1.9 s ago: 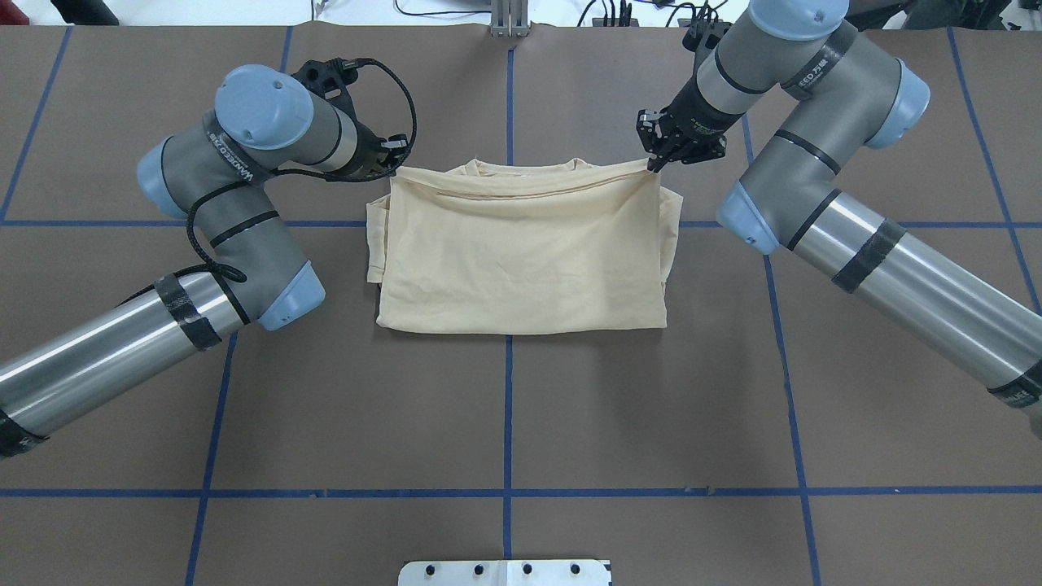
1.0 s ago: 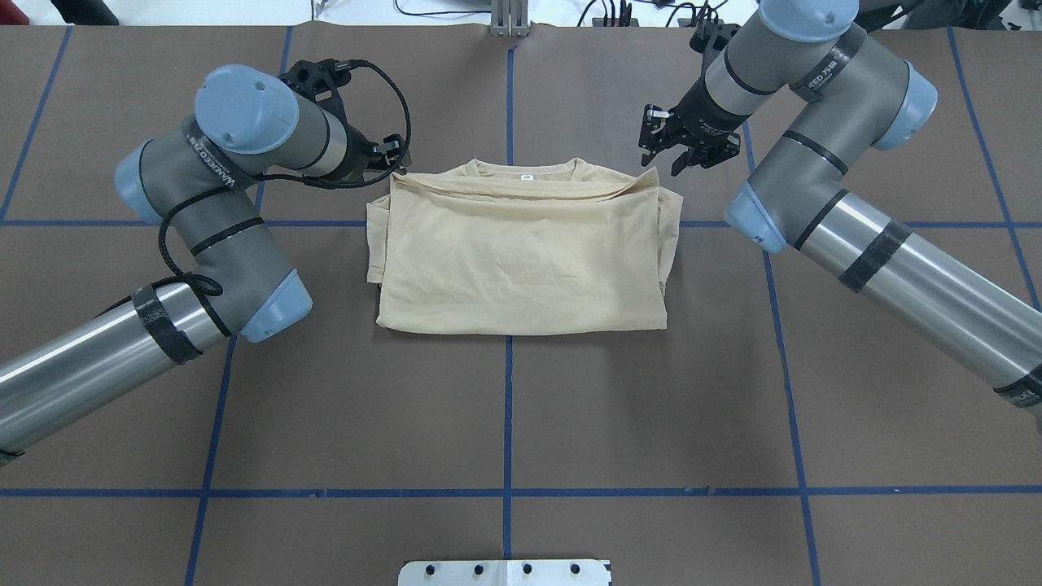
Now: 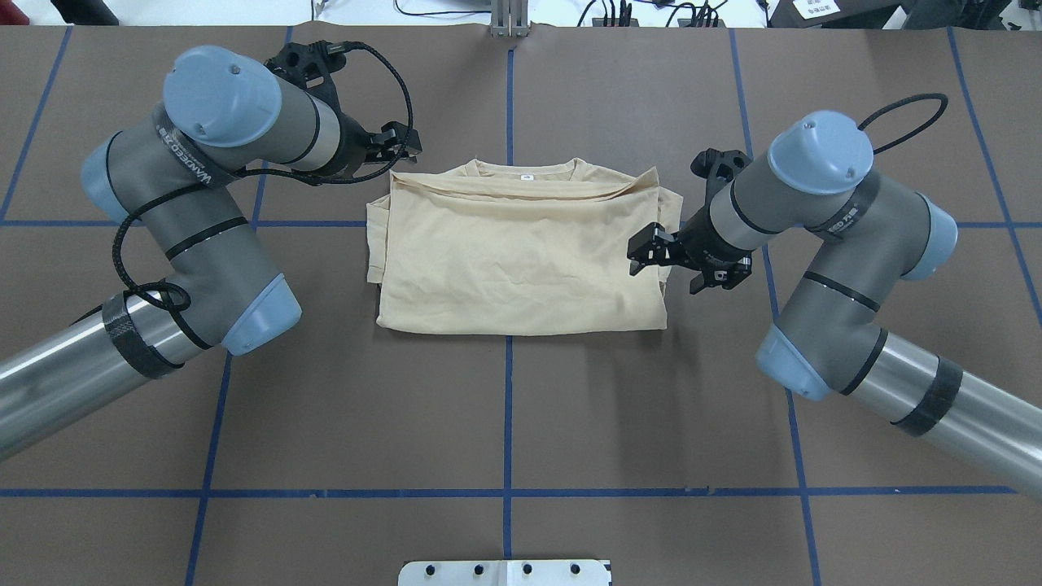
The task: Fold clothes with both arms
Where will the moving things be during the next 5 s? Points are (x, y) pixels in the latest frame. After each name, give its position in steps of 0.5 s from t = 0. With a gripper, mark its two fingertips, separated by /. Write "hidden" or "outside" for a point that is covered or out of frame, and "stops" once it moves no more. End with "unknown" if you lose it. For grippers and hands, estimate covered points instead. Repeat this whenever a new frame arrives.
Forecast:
cream t-shirt: (523, 251) (523, 251) (523, 251) (523, 251) (526, 254) (561, 295) (598, 364) (613, 392) (621, 402) (628, 412) (628, 412)
robot's left gripper: (354, 175)/(411, 158) (354, 176)/(412, 158) (351, 178)/(409, 161) (349, 180)/(406, 163) (348, 180)/(406, 163) (347, 180)/(404, 163) (343, 182)/(401, 165) (339, 187)/(397, 170) (374, 266)/(432, 246) (431, 370)/(489, 352) (437, 388)/(494, 372)
robot's right gripper: (633, 268)/(688, 285) (634, 313)/(688, 326) (634, 323)/(671, 332) (652, 327)/(653, 327) (661, 333)/(662, 334) (692, 391)/(694, 391) (713, 506)/(714, 506) (715, 561)/(730, 563) (674, 462)/(743, 474) (652, 364)/(725, 378) (643, 344)/(715, 358)

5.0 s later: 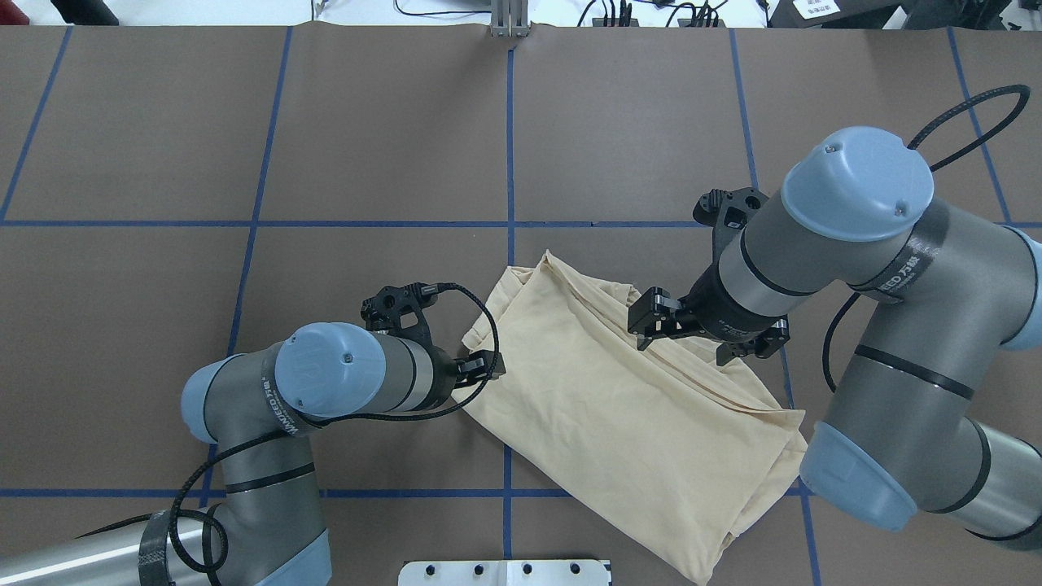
cream t-shirt: (628, 412) (628, 412) (628, 412) (630, 411) (617, 400) (587, 375) (561, 344) (542, 314) stops
robot's left gripper: (437, 388)/(493, 371) (439, 384)/(486, 371) (442, 383)/(482, 372) (466, 379)/(468, 378) (453, 337)/(454, 337) (437, 275)/(439, 274) (447, 220)/(449, 220) (454, 177)/(456, 176) (450, 164)/(468, 159) (402, 183)/(457, 169) (355, 200)/(415, 185)
robot's right gripper: (642, 344)/(714, 358) (641, 342)/(714, 356) (643, 340)/(715, 353) (646, 332)/(718, 347) (651, 322)/(723, 338) (654, 313)/(727, 329) (656, 308)/(729, 325) (657, 308)/(730, 324) (652, 302)/(725, 317) (620, 327)/(690, 325) (594, 338)/(655, 321)

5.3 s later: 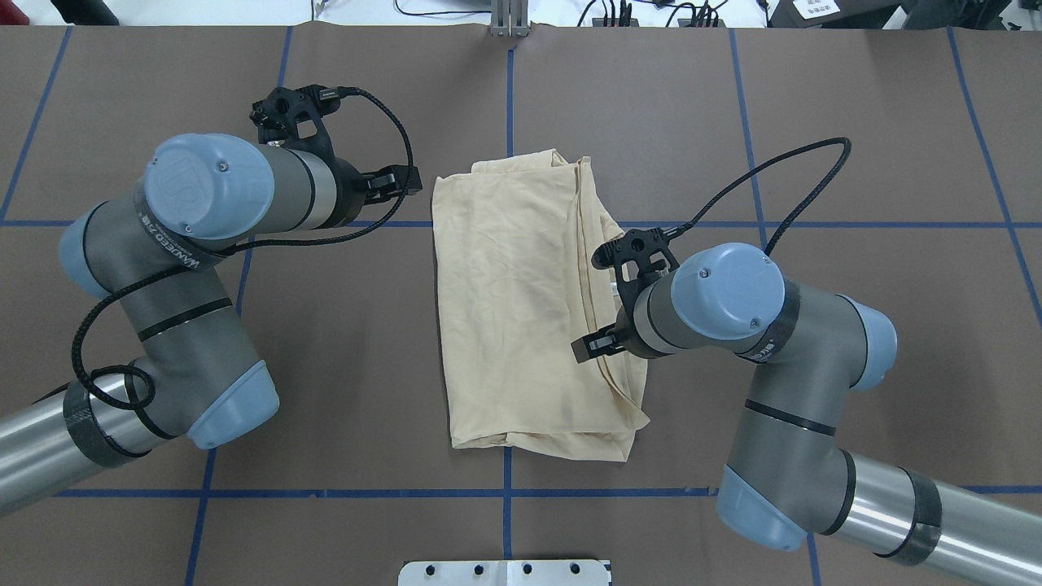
robot's left gripper: (350, 202)/(410, 186) (349, 204)/(410, 188) (350, 206)/(410, 190) (350, 206)/(410, 190) (350, 206)/(410, 191) (352, 208)/(413, 193) (354, 209)/(414, 194) (353, 210)/(413, 194) (356, 208)/(416, 192) (367, 198)/(428, 182) (373, 191)/(436, 175)
robot's right gripper: (588, 350)/(642, 330) (598, 363)/(624, 353) (608, 375)/(624, 368) (606, 385)/(622, 378) (613, 386)/(613, 386) (617, 383)/(617, 383) (649, 393)/(649, 393) (661, 395)/(661, 395) (650, 363)/(684, 354) (620, 308)/(678, 295) (596, 291)/(648, 281)

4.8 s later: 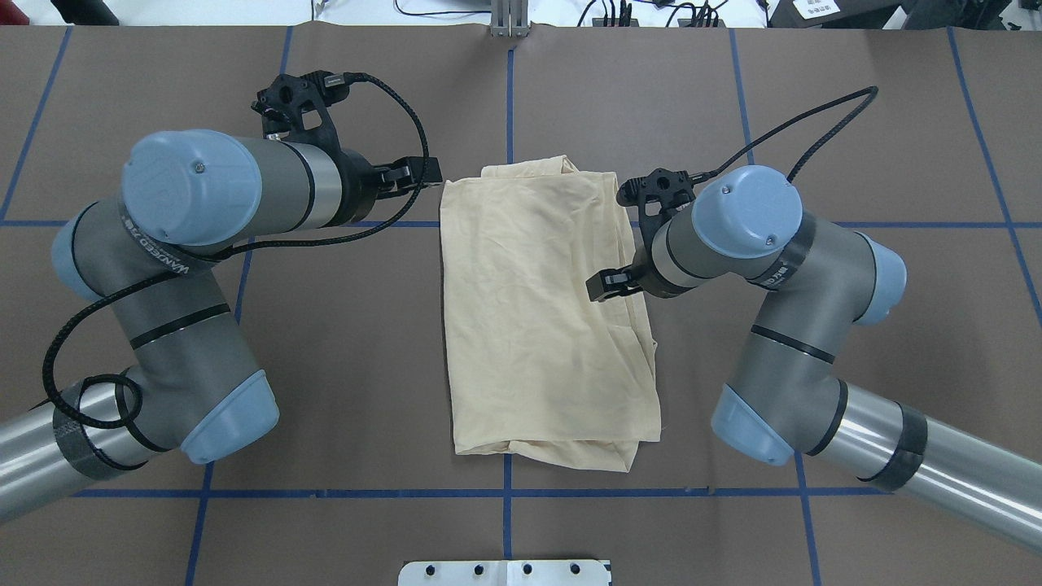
robot's right gripper: (602, 295)/(658, 284) (599, 288)/(640, 280) (611, 285)/(631, 281) (611, 277)/(628, 274) (613, 269)/(630, 266) (613, 266)/(626, 264) (622, 264)/(622, 264) (621, 257)/(621, 257) (608, 248)/(615, 247) (607, 241)/(618, 240) (611, 243)/(624, 242)

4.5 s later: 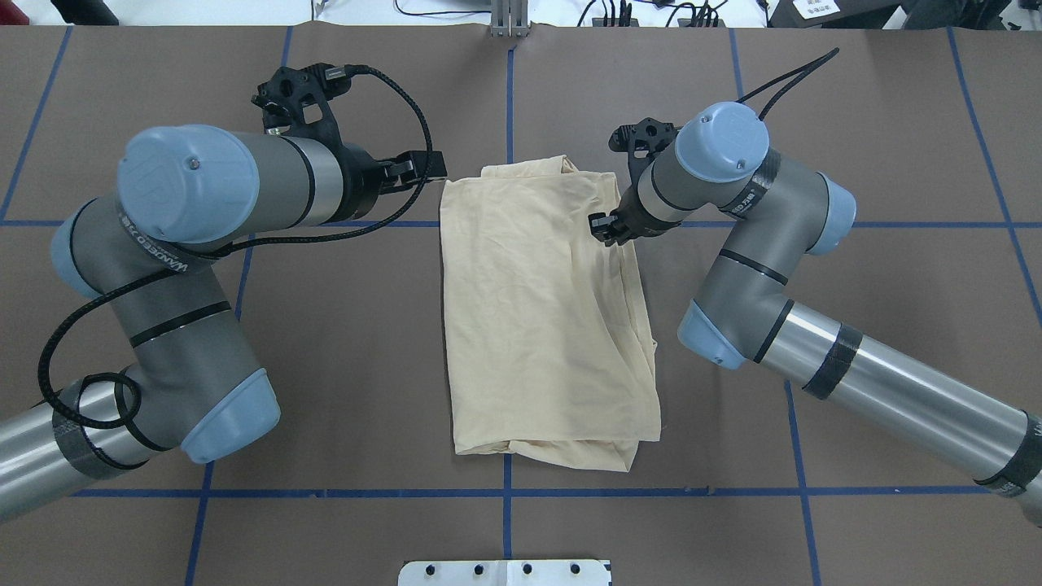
robot's left gripper: (375, 188)/(438, 171) (376, 187)/(438, 171) (376, 187)/(439, 171) (376, 188)/(439, 171) (377, 188)/(439, 171) (377, 187)/(440, 170) (377, 187)/(440, 170) (377, 187)/(440, 170) (378, 187)/(440, 170) (415, 256)/(474, 232) (451, 370)/(505, 342)
robot's right gripper: (607, 241)/(618, 240) (611, 243)/(624, 242) (606, 244)/(632, 242) (609, 245)/(626, 243) (609, 247)/(624, 245) (610, 248)/(624, 247) (617, 248)/(617, 248) (617, 245)/(617, 245) (622, 239)/(622, 239) (635, 250)/(647, 249) (649, 276)/(700, 277)

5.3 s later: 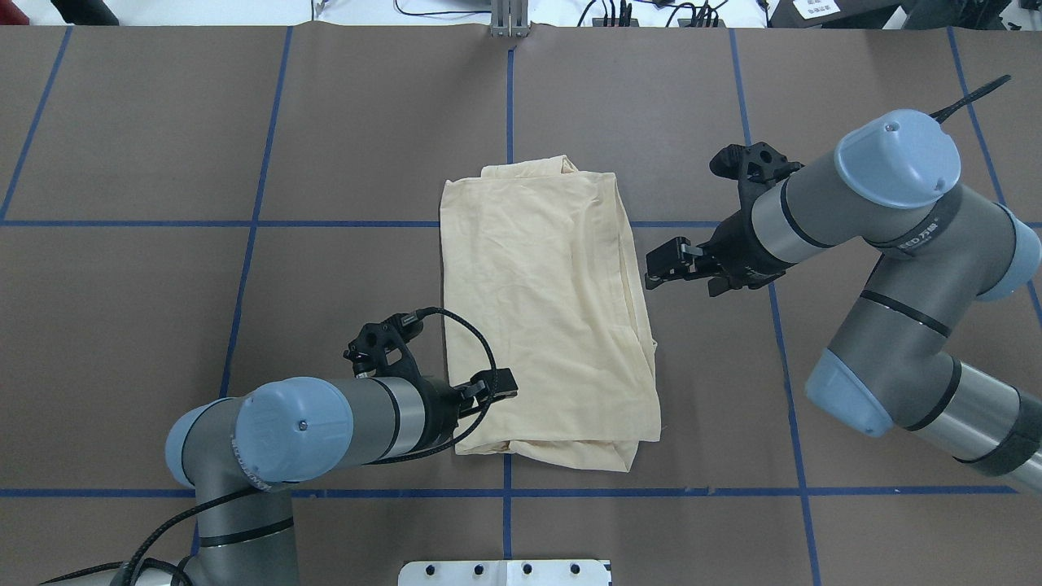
robot's left gripper: (457, 413)/(511, 386) (449, 428)/(502, 402) (449, 438)/(501, 414) (451, 447)/(501, 424) (452, 448)/(499, 427) (469, 444)/(496, 431) (482, 438)/(483, 437) stops
robot's right gripper: (649, 282)/(707, 288) (649, 288)/(707, 297) (648, 288)/(707, 298) (648, 288)/(707, 298) (648, 289)/(707, 298) (649, 289)/(707, 299) (649, 288)/(708, 298) (628, 315)/(688, 333) (599, 375)/(659, 398) (600, 410)/(662, 432) (608, 412)/(669, 433)

